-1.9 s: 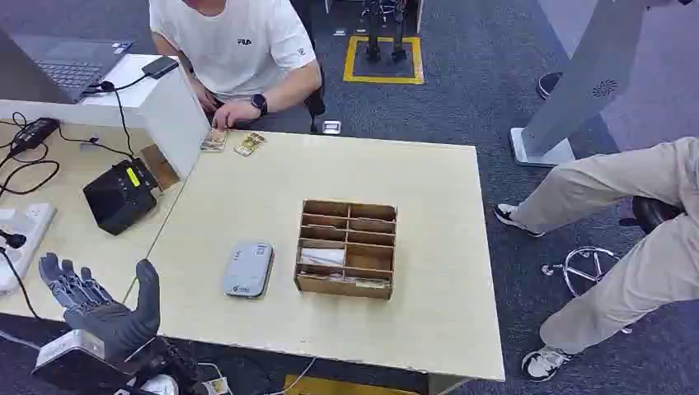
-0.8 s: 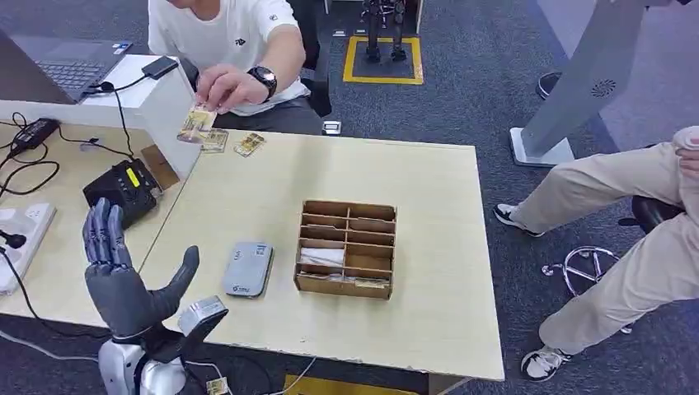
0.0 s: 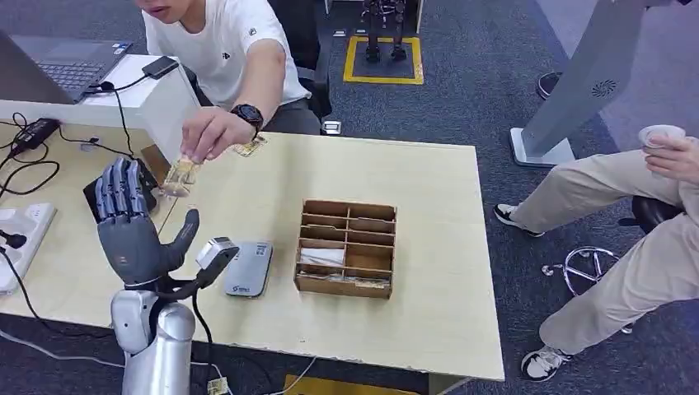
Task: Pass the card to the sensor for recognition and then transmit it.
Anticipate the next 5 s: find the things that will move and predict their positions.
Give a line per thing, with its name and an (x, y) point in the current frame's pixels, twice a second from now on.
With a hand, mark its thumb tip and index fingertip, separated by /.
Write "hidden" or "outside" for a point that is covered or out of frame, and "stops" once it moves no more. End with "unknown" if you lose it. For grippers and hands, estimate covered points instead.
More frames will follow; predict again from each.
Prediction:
yellow printed card: (180, 177) (181, 196) (183, 193) (178, 199) (179, 224) (209, 257) (237, 279) (239, 274) (225, 259) (213, 235) (241, 183)
gray card reader: (248, 268) (248, 268) (248, 268) (245, 268) (235, 264) stops
robot hand: (193, 212)/(135, 163) (187, 212)/(162, 184) (179, 206)/(167, 191) (173, 209)/(169, 201) (176, 231)/(173, 223) (208, 264)/(205, 255) (239, 285)/(236, 276) (240, 282)/(235, 274) (225, 268)/(217, 261) (214, 245)/(201, 239) (246, 196)/(233, 188)
human hand on the left: (192, 154)/(183, 156) (193, 172)/(188, 178) (227, 203)/(230, 213) (245, 225)/(251, 239) (238, 227)/(239, 244) (237, 228)/(241, 247) (239, 232)/(248, 253) (237, 227)/(251, 249) (231, 219)/(254, 240) (211, 197)/(242, 223) (250, 161)/(256, 173)
human hand on the right: (651, 136)/(644, 151) (659, 136)/(652, 148) (666, 159)/(659, 171) (661, 192)/(656, 202) (642, 222)/(643, 230) (631, 225)/(635, 233) (626, 226)/(630, 234) (637, 197)/(639, 206) (657, 149)/(655, 159) (664, 103)/(660, 116) (670, 91)/(633, 99)

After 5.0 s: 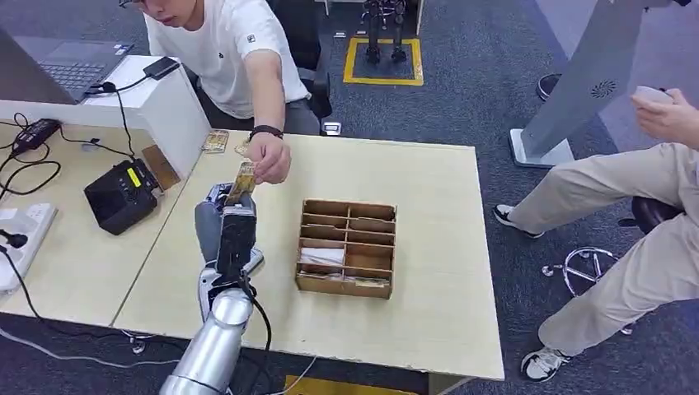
yellow printed card: (241, 183) (240, 136) (244, 145) stops
gray card reader: (233, 263) (233, 263) (233, 263) (234, 264) (238, 266) (241, 267) (244, 268) stops
robot hand: (246, 196)/(233, 188) (270, 205)/(216, 166) (265, 228)/(201, 177) (274, 252)/(219, 194) (304, 280)/(285, 222) (333, 308)/(352, 249) (329, 304)/(348, 252) (326, 300)/(344, 255) (323, 301)/(344, 254) (324, 294)/(343, 251) (323, 290)/(335, 239)
human hand on the left: (250, 161)/(256, 173) (248, 124)/(251, 133) (245, 134)/(247, 143) (241, 157)/(243, 167) (236, 201)/(240, 212) (232, 245)/(236, 258) (249, 233)/(258, 246) (267, 221)/(280, 235) (277, 214)/(294, 228) stops
human hand on the right: (670, 91)/(633, 99) (686, 105)/(680, 116) outside outside outside outside outside outside (670, 128)/(663, 139) (657, 125)/(652, 136) (650, 127)/(644, 138)

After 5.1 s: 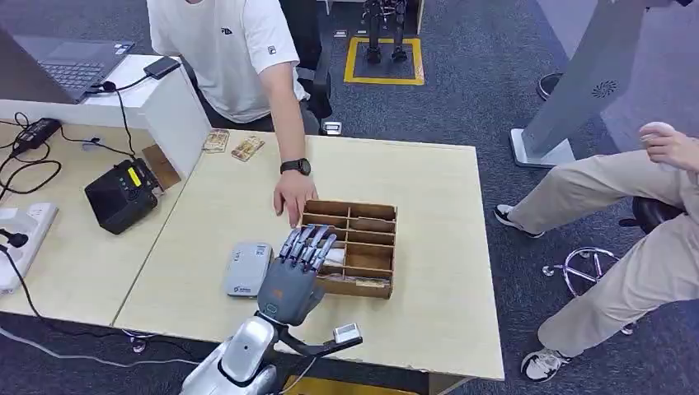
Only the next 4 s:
yellow printed card: (322, 277) (322, 277) (322, 277) (323, 276) (302, 238) (276, 190) (250, 142) (253, 137) (251, 144)
robot hand: (322, 289)/(333, 237) (322, 289)/(332, 239) (320, 282)/(326, 261) (319, 280)/(324, 269) (296, 241)/(297, 231) (266, 193)/(264, 182) (237, 144)/(231, 133) (249, 139)/(241, 128) (268, 154)/(233, 114)
human hand on the left: (277, 214)/(294, 227) (277, 214)/(294, 227) (277, 214)/(294, 227) (277, 214)/(293, 226) (268, 186)/(283, 203) (256, 150)/(270, 174) (245, 115)/(258, 145) (264, 123)/(269, 139) (260, 130)/(262, 139)
human hand on the right: (649, 128)/(642, 139) (640, 131)/(634, 142) (638, 133)/(631, 145) (639, 133)/(632, 145) (640, 106)/(633, 118) (642, 72)/(634, 85) (644, 38)/(635, 51) (653, 30)/(644, 45) outside

